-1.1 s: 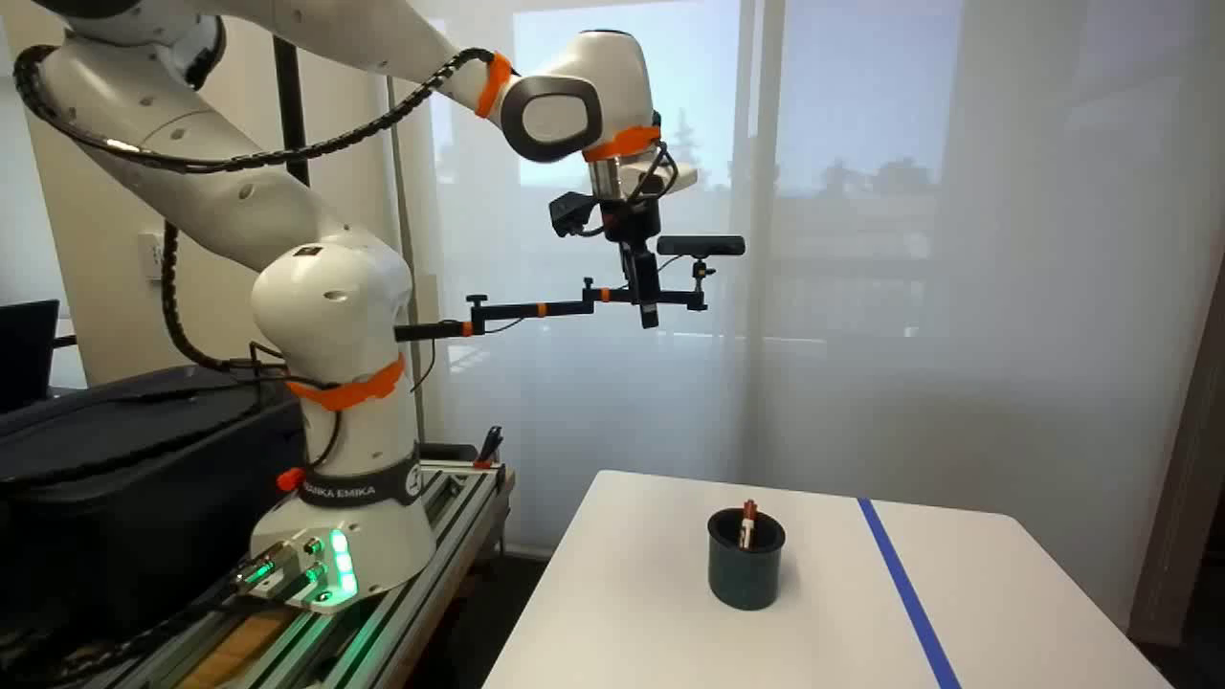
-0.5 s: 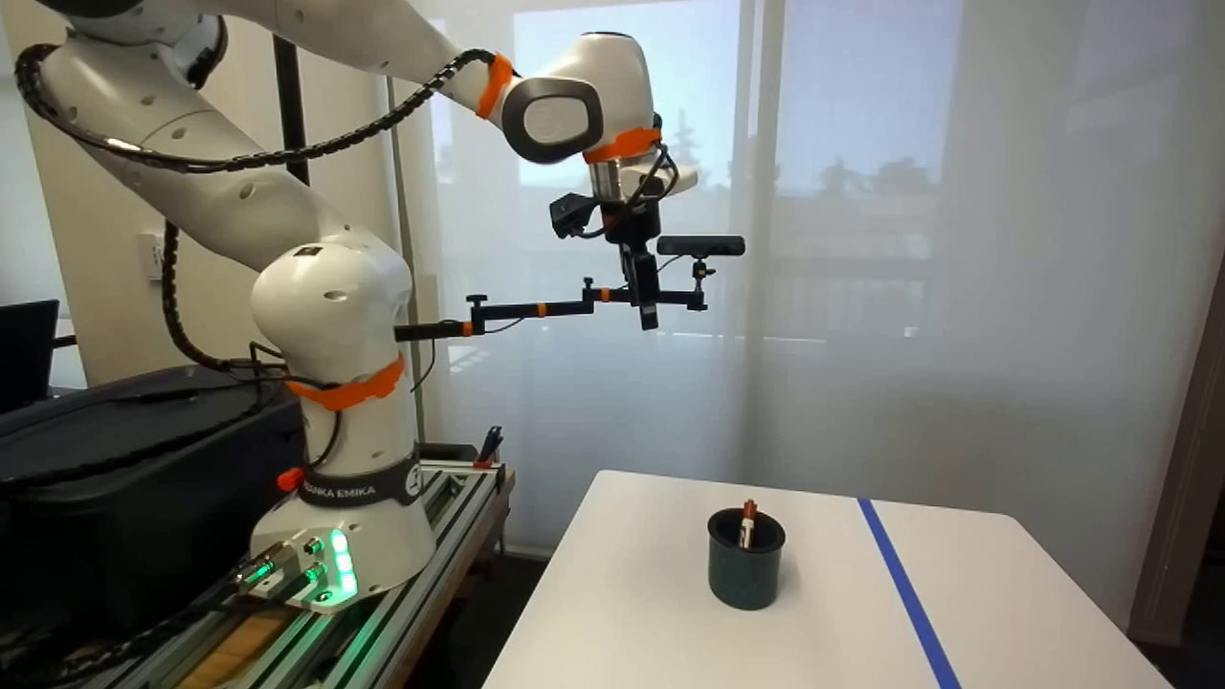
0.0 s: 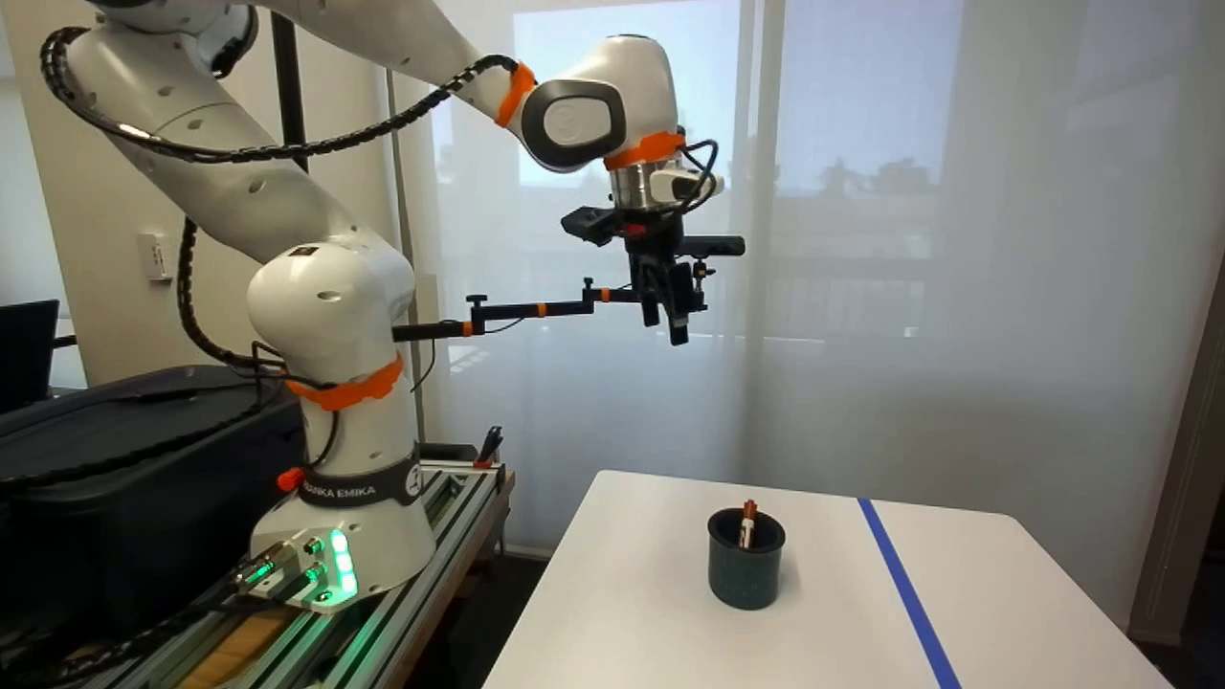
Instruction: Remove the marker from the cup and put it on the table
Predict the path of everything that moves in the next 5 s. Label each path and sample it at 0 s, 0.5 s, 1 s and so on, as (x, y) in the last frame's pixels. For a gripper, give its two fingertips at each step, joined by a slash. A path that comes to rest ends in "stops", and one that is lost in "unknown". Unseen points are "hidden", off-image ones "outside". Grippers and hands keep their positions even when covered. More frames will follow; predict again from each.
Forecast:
gripper: (680, 344)/(653, 327) (763, 389)/(704, 374) (801, 442)/(731, 432) (798, 468)/(732, 459) (773, 505)/(736, 497) (760, 522)/(726, 513) (749, 531)/(732, 526) (751, 536)/(723, 527) (758, 538)/(730, 531) (750, 544)/(734, 539) (768, 523)/(755, 520)

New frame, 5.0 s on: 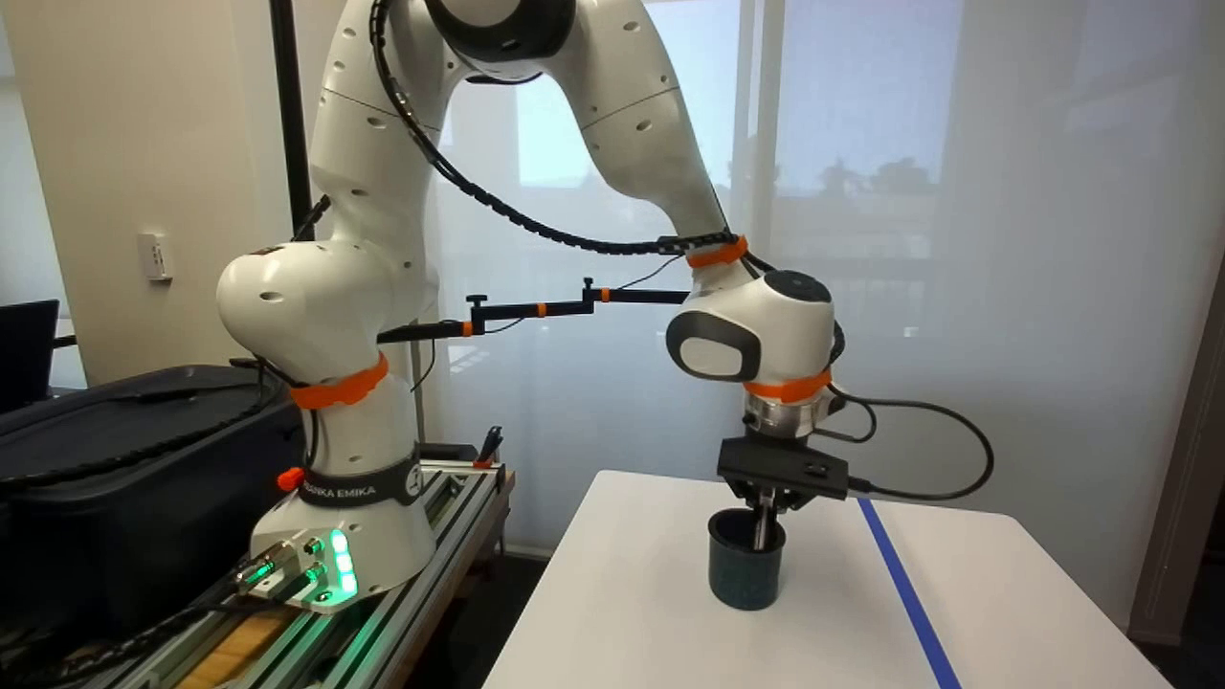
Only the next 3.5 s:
marker with red cap: (762, 524) (794, 478) (804, 567) (811, 639) (814, 657) (817, 674) stops
gripper: (768, 523)/(755, 520) (800, 473)/(785, 470) (827, 557)/(809, 552) (817, 644)/(799, 637) (818, 664)/(800, 658) (846, 645)/(784, 625) (869, 568)/(790, 547) (845, 498)/(774, 478)

